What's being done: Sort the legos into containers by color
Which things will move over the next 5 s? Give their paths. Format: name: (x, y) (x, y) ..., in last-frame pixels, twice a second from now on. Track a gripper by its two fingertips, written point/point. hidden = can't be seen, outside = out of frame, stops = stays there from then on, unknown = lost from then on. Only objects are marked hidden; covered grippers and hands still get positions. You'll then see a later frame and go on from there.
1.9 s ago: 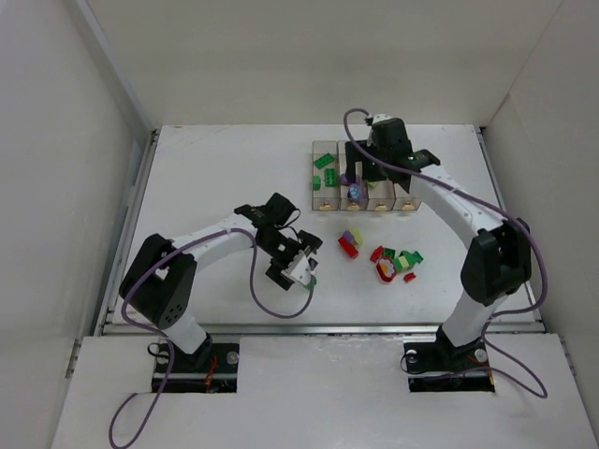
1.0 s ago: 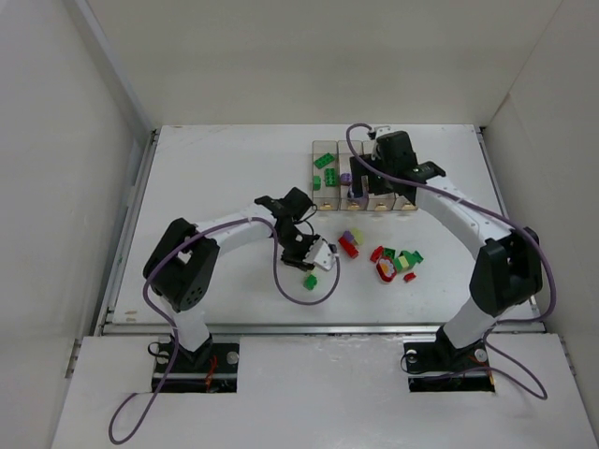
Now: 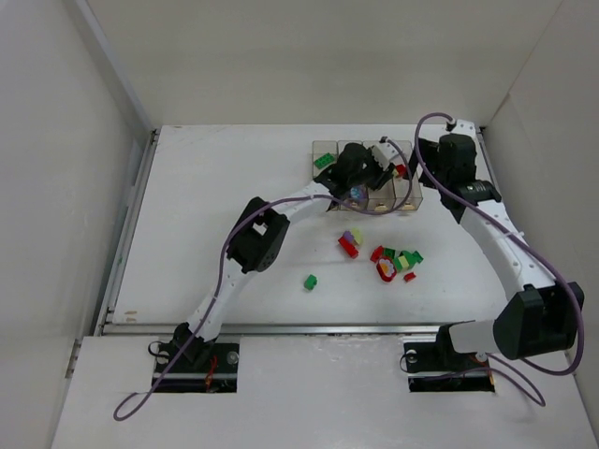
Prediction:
green square brick: (310, 282) (310, 282) (310, 282) (310, 282) (310, 282) hidden hidden hidden (333, 196) stops
robot's left gripper: (386, 167)/(391, 173) (371, 175)/(381, 187) (363, 154)/(384, 180) (248, 170)/(283, 193) (216, 207)/(253, 222) (212, 207)/(250, 221) (211, 208)/(249, 221) (206, 205)/(244, 215) (215, 199)/(251, 209) (221, 191)/(256, 204) (230, 190)/(264, 204)
robot's right gripper: (409, 166)/(442, 174) (415, 162)/(448, 170) (419, 152)/(453, 160) (334, 202)/(367, 193) (295, 283)/(320, 266) (300, 292)/(318, 275) (297, 271)/(305, 264) (320, 152)/(331, 150) (310, 168)/(336, 160) (340, 179)/(370, 173) (370, 232)/(390, 233)

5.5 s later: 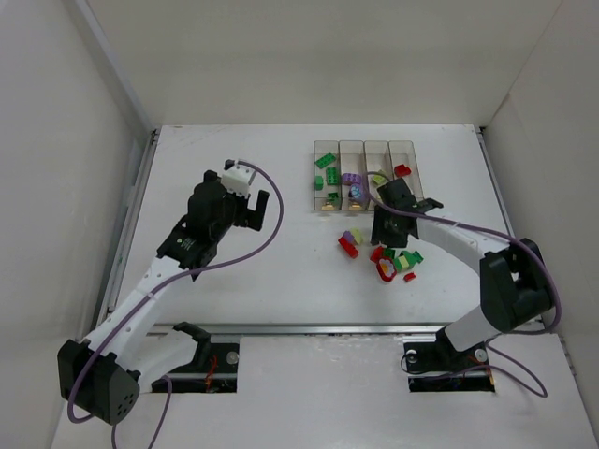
red rounded brick: (376, 254) (367, 257) (368, 241) (390, 205) (406, 181) hidden (404, 185) stops
long red brick: (348, 247) (348, 247) (348, 247) (348, 247) (348, 247) (348, 247) (348, 247) (347, 246) (338, 242) (330, 232) (321, 221)
robot's left gripper: (229, 191)/(263, 205) (227, 190)/(262, 203) (226, 189)/(262, 202) (225, 192)/(259, 204) (222, 190)/(256, 201) (223, 191)/(258, 205) (232, 202)/(264, 220) (232, 206)/(263, 225) (243, 210)/(271, 232) (282, 183)/(299, 214) (301, 193)/(313, 218)
robot's right gripper: (374, 243)/(388, 245) (367, 251)/(371, 251) (368, 239)/(370, 240) (414, 140)/(415, 140) (399, 166)/(424, 162) (368, 190)/(396, 184) (342, 238)/(362, 227) (344, 248)/(361, 237) (334, 244)/(352, 233) (319, 217)/(335, 195) (318, 218)/(334, 195)

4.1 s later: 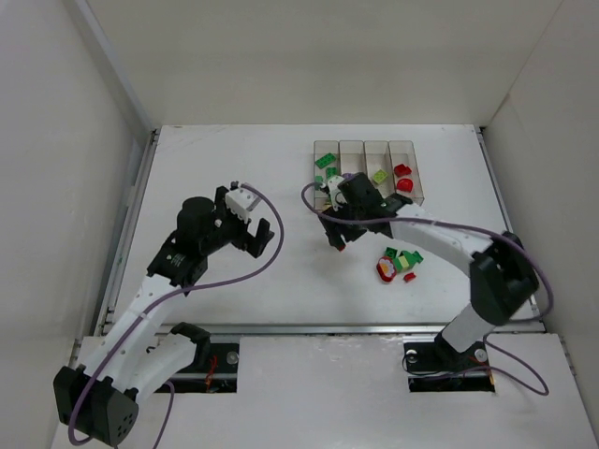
long red brick: (337, 241) (328, 230) (320, 219) (314, 214) (311, 215) (307, 215) (299, 218) (295, 222) (291, 226) (280, 229) (275, 227)
purple scalloped brick: hidden hidden (318, 204) (317, 204) (314, 205) (311, 206) (305, 211) (302, 217) (300, 224) (290, 227) (284, 225)
lime curved brick: hidden hidden hidden hidden hidden (317, 203) (312, 207) (310, 215) (308, 222) (323, 215) hidden
robot's left gripper: (246, 210)/(274, 233) (286, 182)/(301, 213) (301, 194)/(314, 216) (309, 200)/(317, 216) (316, 209)/(318, 214) (311, 209)/(314, 215) (290, 211)/(291, 221) (292, 227)/(290, 239) (294, 224)/(292, 236) (288, 224)/(288, 236) (275, 223)/(277, 233)
robot's right gripper: (331, 242)/(348, 230) (320, 217)/(336, 195) (317, 218)/(333, 196) (313, 220)/(330, 198) (314, 219)/(330, 197) (313, 223)/(336, 193) (316, 253)/(324, 217) (313, 242)/(317, 209) (305, 237)/(307, 221) (307, 234)/(309, 221) (344, 202)/(351, 192)

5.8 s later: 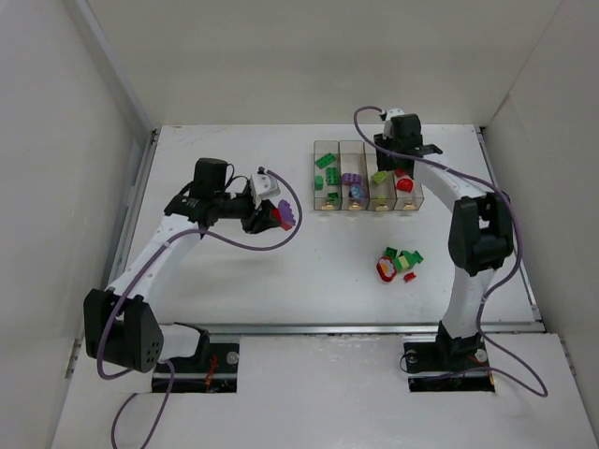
long red brick: (280, 218) (276, 213) (272, 208) (270, 205) (269, 203) (267, 200) (270, 205) (278, 200) (286, 180) (288, 178) (284, 192)
purple scalloped brick: (286, 212) (284, 208) (281, 203) (279, 200) (278, 197) (277, 194) (302, 178) (344, 164) (355, 170) hidden (364, 165)
robot's left gripper: (278, 213)/(281, 222) (279, 208)/(282, 217) (272, 198)/(276, 209) (271, 200)/(275, 211) (269, 199)/(273, 210) (269, 197)/(273, 207) (272, 196)/(276, 206) (273, 200)/(278, 209) (283, 172)/(289, 180) (286, 168)/(291, 175) (285, 193)/(289, 202)
robot's right gripper: (379, 163)/(389, 161) (363, 152)/(390, 140) (291, 181)/(308, 173) (278, 193)/(294, 188) (277, 194)/(293, 188) (269, 202)/(277, 199) (281, 196)/(287, 195) (341, 154)/(349, 155) (345, 168)/(370, 168) (285, 200)/(304, 167) (284, 204)/(295, 185)

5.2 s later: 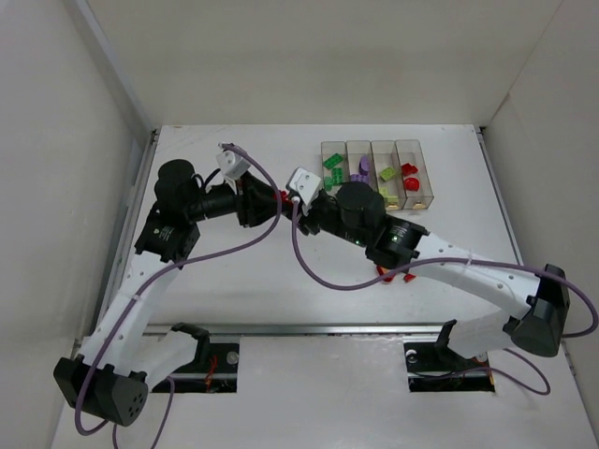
long red brick: (283, 198) (351, 137) hidden (415, 164) stops
robot's left gripper: (284, 195)/(288, 204) (251, 168)/(280, 188) (225, 164)/(260, 175) (228, 163)/(262, 175) (217, 161)/(253, 174) (224, 190)/(258, 203) (226, 190)/(259, 203) (227, 193)/(260, 203) (223, 193)/(257, 201) stops
robot's right gripper: (281, 208)/(289, 194) (330, 159)/(342, 151) (404, 158)/(415, 157) (406, 148)/(432, 145) (389, 140)/(421, 136) (398, 234)/(424, 247) (405, 238)/(425, 254) (413, 250)/(429, 265) (416, 250)/(424, 259) (417, 249)/(425, 256) (419, 182)/(419, 182)

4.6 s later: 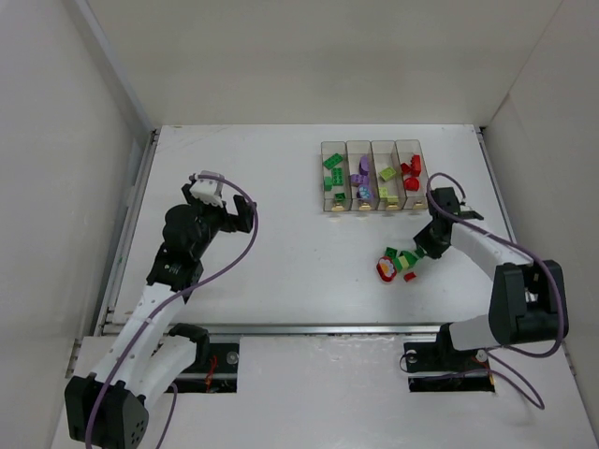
small narrow green brick: (420, 253) (429, 257) (431, 259) (431, 259) (434, 257) hidden (343, 174) stops
robot's left gripper: (221, 194)/(255, 202) (223, 197)/(256, 205) (221, 193)/(255, 202) (218, 194)/(252, 203) (217, 194)/(252, 203) (207, 200)/(241, 206) (204, 195)/(239, 204) (209, 188)/(243, 202) (228, 198)/(256, 221) (235, 206)/(260, 231) (234, 207)/(259, 232)
robot's right gripper: (421, 245)/(427, 252) (416, 180)/(420, 183) (433, 242)/(451, 255) (430, 253)/(447, 261) (434, 254)/(438, 256) (344, 154)/(347, 154) (321, 164)/(348, 161) (355, 146)/(384, 149) (405, 239)/(433, 254) (401, 238)/(421, 259) (402, 245)/(410, 255)

